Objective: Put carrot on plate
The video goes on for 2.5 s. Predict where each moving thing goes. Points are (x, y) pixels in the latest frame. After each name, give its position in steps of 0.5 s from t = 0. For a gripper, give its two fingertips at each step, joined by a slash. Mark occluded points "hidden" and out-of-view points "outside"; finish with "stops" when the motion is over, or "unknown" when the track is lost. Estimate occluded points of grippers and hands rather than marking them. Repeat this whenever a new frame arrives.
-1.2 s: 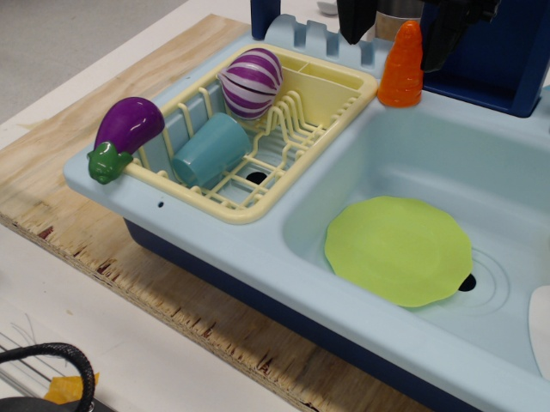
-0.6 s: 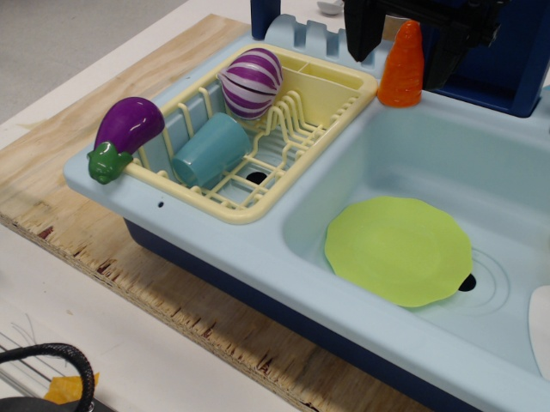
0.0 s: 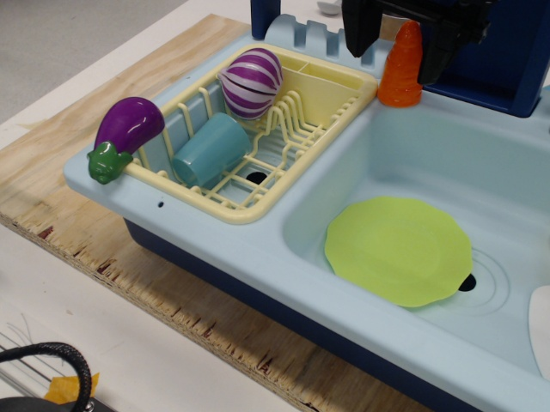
orange toy carrot: (402, 69) (402, 69) (400, 73) (397, 109) (394, 167) (384, 206)
black robot gripper: (357, 57)/(426, 84) (365, 58)/(427, 83) (375, 63)/(420, 80) (375, 100)/(417, 112) (370, 158)/(417, 168) (359, 201)/(405, 211)

